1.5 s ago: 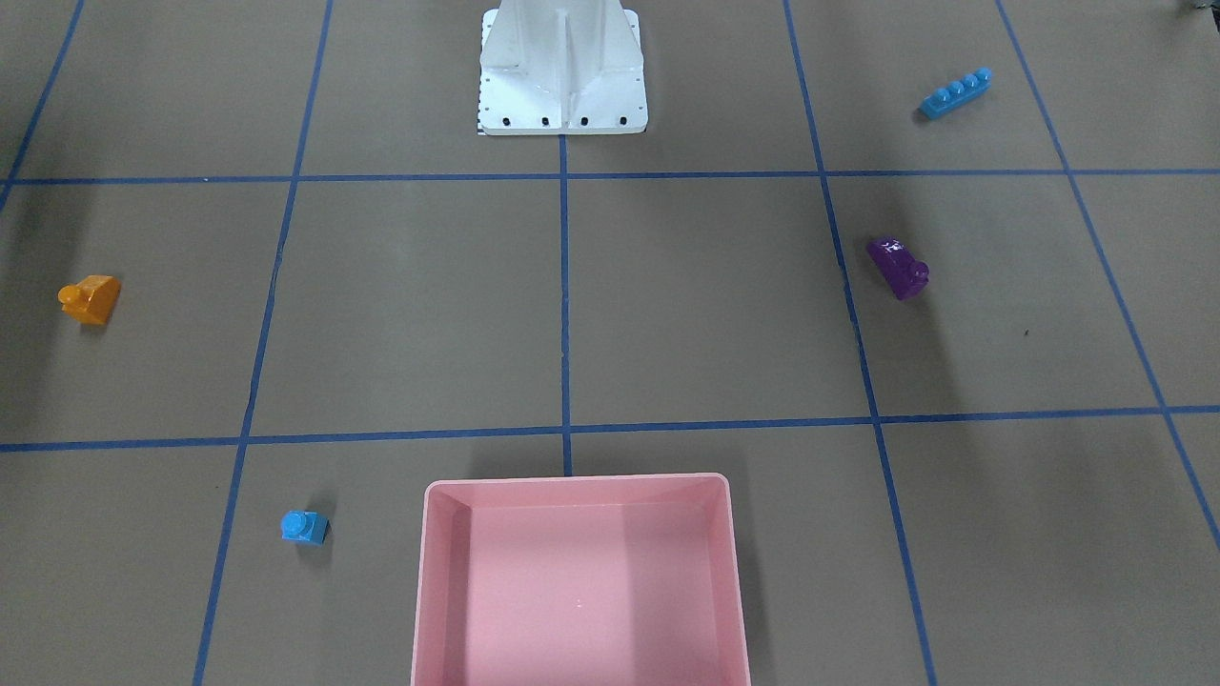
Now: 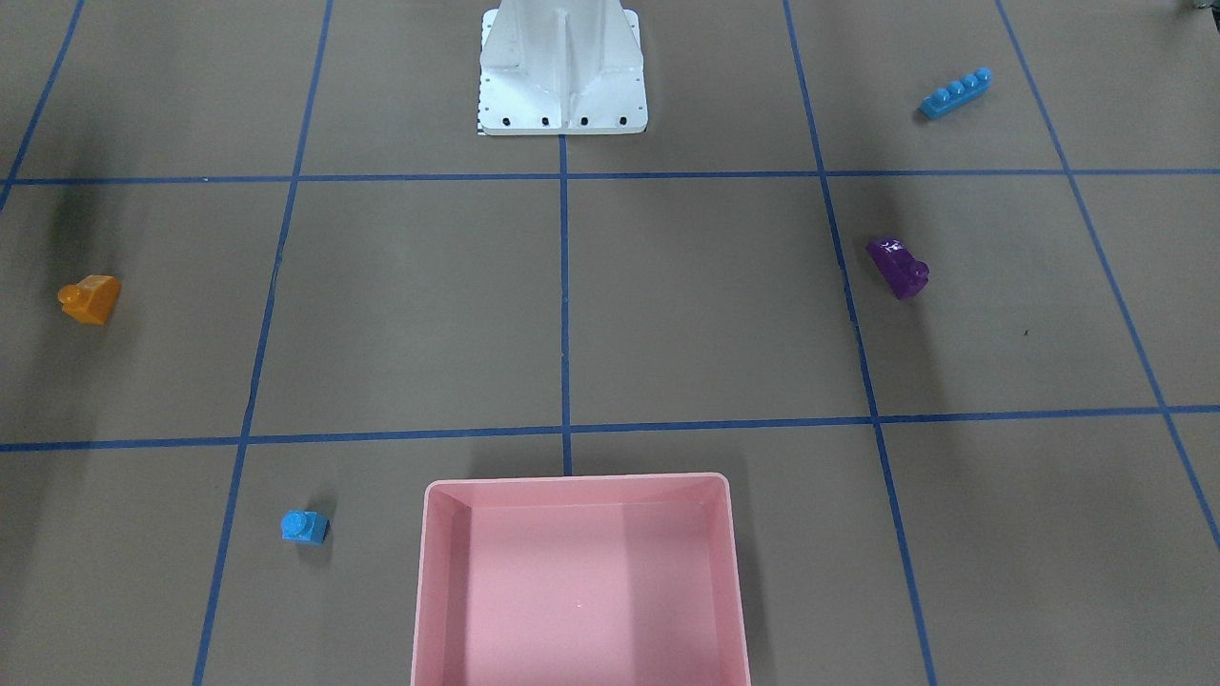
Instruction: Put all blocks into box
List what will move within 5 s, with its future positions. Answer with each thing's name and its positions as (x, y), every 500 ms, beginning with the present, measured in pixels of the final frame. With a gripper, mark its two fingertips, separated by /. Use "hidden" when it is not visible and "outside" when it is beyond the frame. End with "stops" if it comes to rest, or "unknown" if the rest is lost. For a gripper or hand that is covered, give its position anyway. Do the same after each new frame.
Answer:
orange block: (90, 299) (90, 299) (90, 299) (90, 299) (106, 311) (163, 357) (287, 460) (404, 549) (489, 579) (521, 597) (513, 604)
robot's left gripper: outside outside outside outside outside outside outside outside outside outside outside/(1197, 284)
robot's right gripper: outside (76, 301)/(3, 306) (118, 300)/(49, 303) (117, 302)/(76, 303) (119, 299)/(94, 301) (157, 343)/(129, 346) (286, 433)/(253, 432) (440, 552)/(404, 548) (518, 578)/(483, 575) (549, 575)/(460, 567) (524, 542)/(425, 533)

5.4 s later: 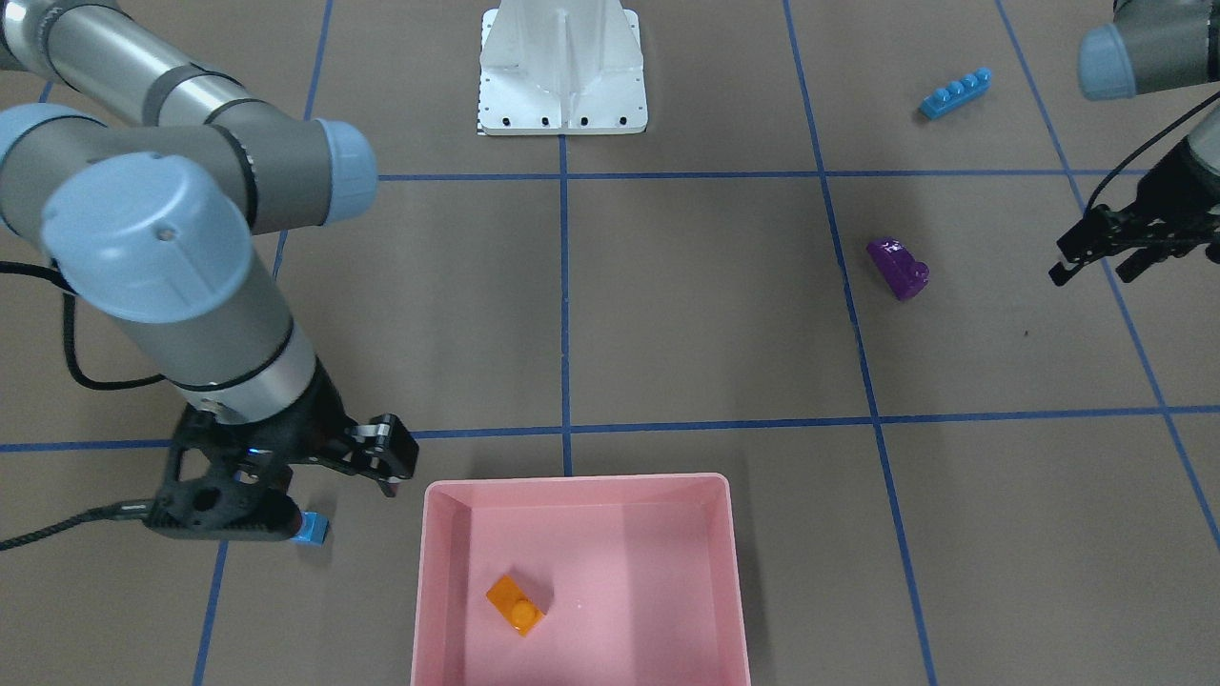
purple block: (898, 267) (898, 267) (898, 267) (898, 267) (897, 268) (895, 269) (878, 300) (831, 407) (783, 514) (739, 569) (697, 585)
robot's left gripper: (1114, 279)/(1051, 281) (985, 261)/(928, 273) (937, 256)/(881, 270) (931, 261)/(878, 274) (912, 267)/(875, 276) (908, 268)/(877, 275) (890, 270)/(869, 273) (855, 329)/(830, 331) (796, 478)/(765, 485) (725, 577)/(692, 584) (677, 547)/(602, 557)
robot's right gripper: (384, 483)/(285, 481) (223, 426)/(126, 432) (210, 421)/(114, 428) (212, 422)/(115, 429) (213, 422)/(117, 428) (217, 422)/(122, 428) (221, 425)/(126, 431) (223, 432)/(129, 437) (227, 432)/(133, 437) (232, 440)/(139, 444) (239, 463)/(147, 469)

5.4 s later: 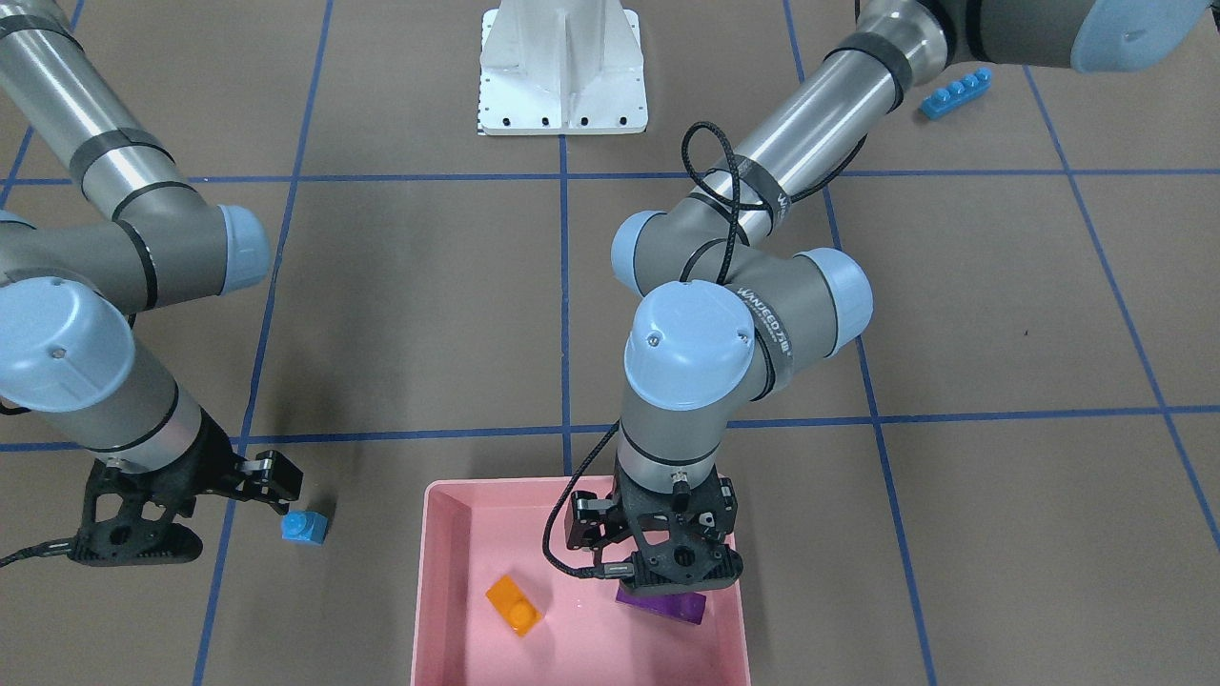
small blue block: (303, 528) (303, 528) (310, 537) (329, 563) (365, 579) (467, 561) (569, 542) (624, 530) stops
robot's left gripper: (686, 548)/(600, 555) (689, 546)/(603, 552) (694, 544)/(610, 550) (726, 527)/(641, 525) (870, 510)/(785, 493) (970, 495)/(885, 473) (980, 486)/(896, 464) (997, 441)/(916, 419) (1041, 334)/(967, 315) (1048, 228)/(984, 206) (1025, 170)/(970, 144)
robot's right gripper: (281, 505)/(193, 508) (344, 528)/(269, 527) (337, 528)/(287, 527) (322, 553)/(292, 550) (399, 587)/(368, 578) (569, 568)/(537, 559) (620, 546)/(562, 529) (609, 542)/(520, 522) (477, 479)/(381, 468) (285, 400)/(191, 401) (222, 358)/(127, 361)

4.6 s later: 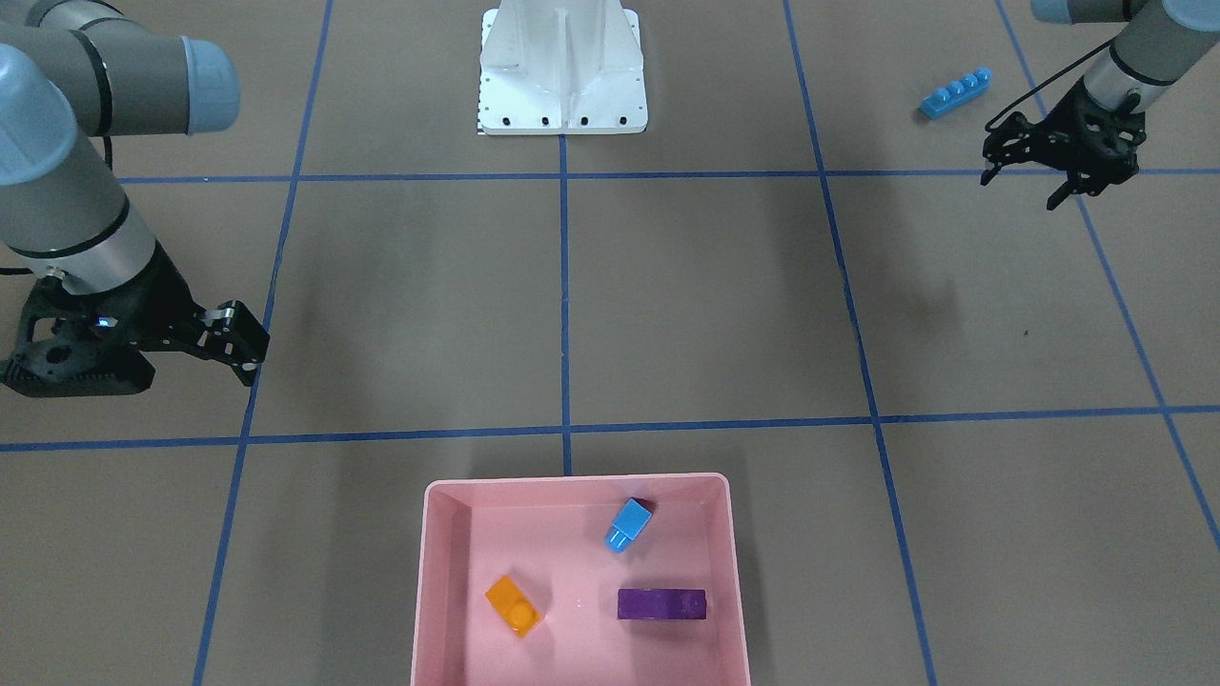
long blue block: (955, 93) (955, 93) (955, 93) (955, 93) (950, 95) (916, 112) (881, 130) (841, 164) (782, 268) (698, 438) (636, 519)
robot's left gripper: (1046, 209)/(985, 185) (1011, 161)/(959, 134) (985, 113)/(941, 80) (975, 109)/(933, 78) (961, 113)/(931, 90) (945, 105)/(930, 94) (901, 99)/(884, 89) (848, 172)/(827, 166) (795, 276)/(768, 273) (713, 443)/(681, 447) (657, 557)/(626, 568)
robot's right gripper: (252, 380)/(157, 382) (221, 357)/(127, 360) (223, 356)/(129, 360) (223, 359)/(129, 362) (224, 360)/(129, 363) (225, 361)/(131, 363) (224, 364)/(130, 367) (224, 369)/(130, 371) stops

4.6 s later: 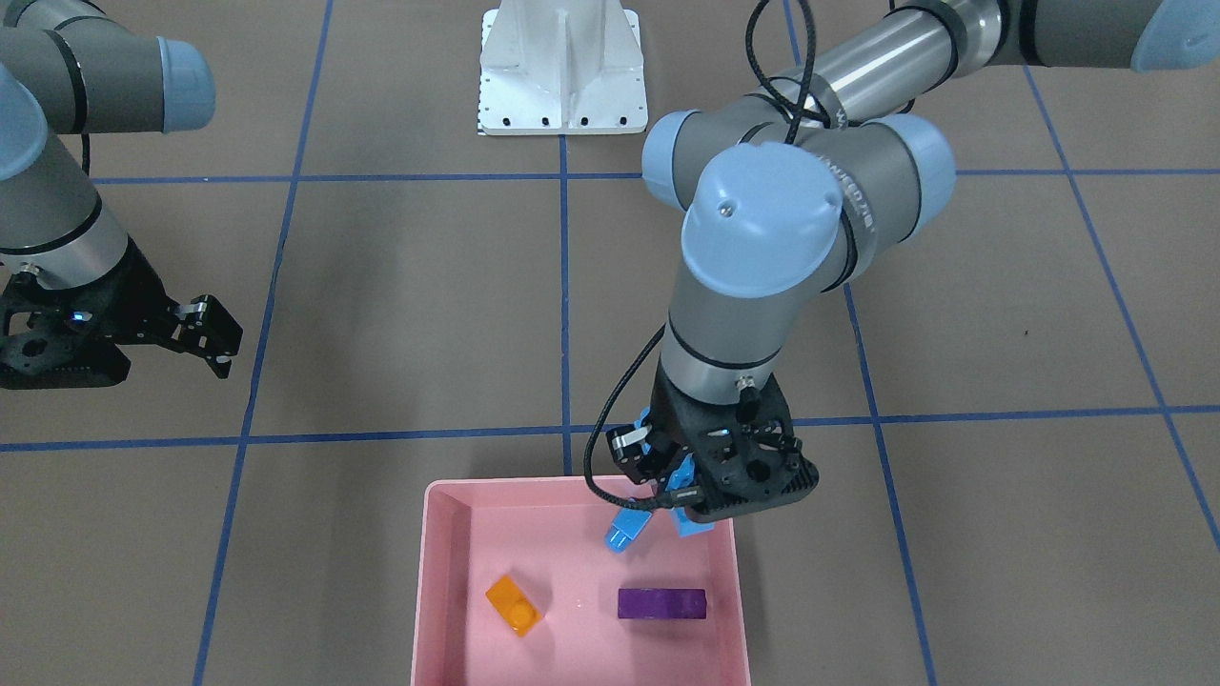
long blue block: (677, 480) (622, 532) (568, 584) (559, 593) stops
robot's left gripper: (694, 479)/(662, 485) (647, 565)/(616, 578) (629, 537)/(548, 563) (724, 492)/(635, 498) (984, 480)/(887, 463) (1218, 472)/(1117, 440) outside/(1155, 414) stops
robot's right gripper: (224, 371)/(131, 374) (225, 375)/(132, 377) (226, 375)/(132, 378) (176, 350)/(82, 352) (75, 263)/outside (0, 182)/outside outside outside outside outside outside

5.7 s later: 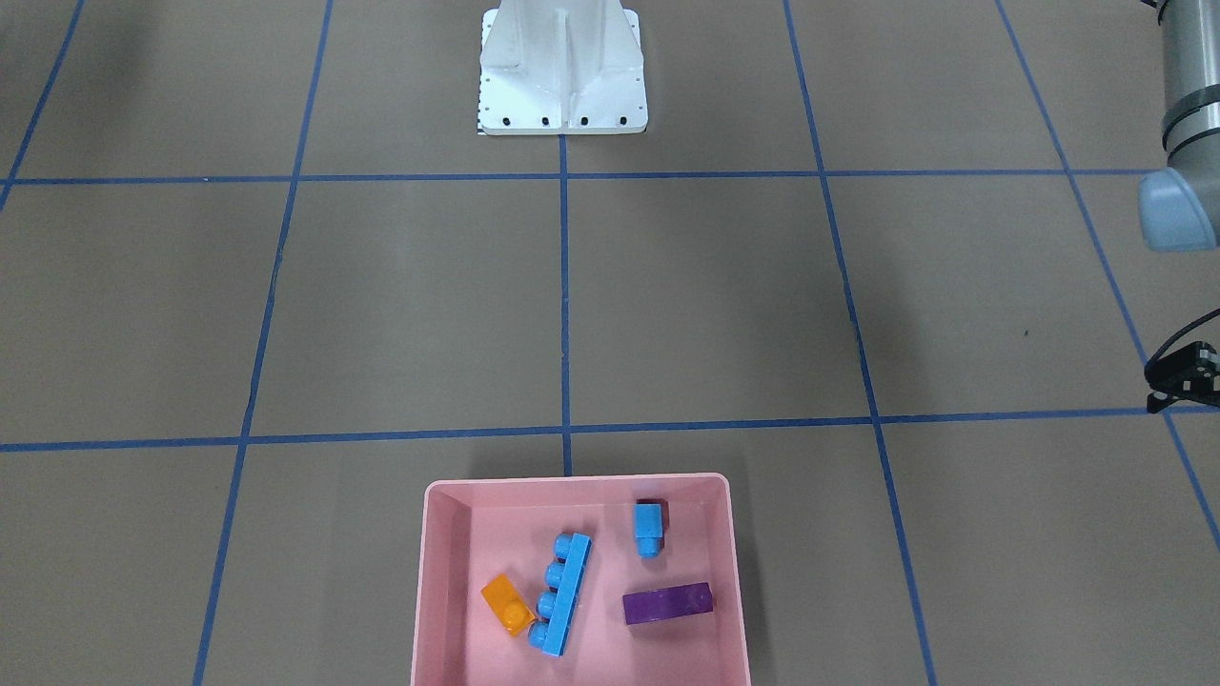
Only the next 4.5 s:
orange block: (507, 604) (507, 604) (507, 604) (507, 604) (507, 604) (507, 604) (507, 604) (507, 604) (505, 608) (490, 642)
green block: hidden hidden hidden hidden hidden hidden (179, 419) (318, 495) (490, 579) (539, 524)
robot's left gripper: outside/(1153, 407) outside/(1154, 407) outside/(1152, 405) outside/(1141, 388) (1216, 407)/(1132, 377) (1213, 407)/(1130, 378) (1209, 408)/(1125, 381) (1197, 405)/(1115, 380) stops
robot's right gripper: outside outside outside outside outside outside (93, 405)/(56, 406) (406, 500)/(369, 495) (504, 587)/(469, 580) (528, 583)/(464, 572)

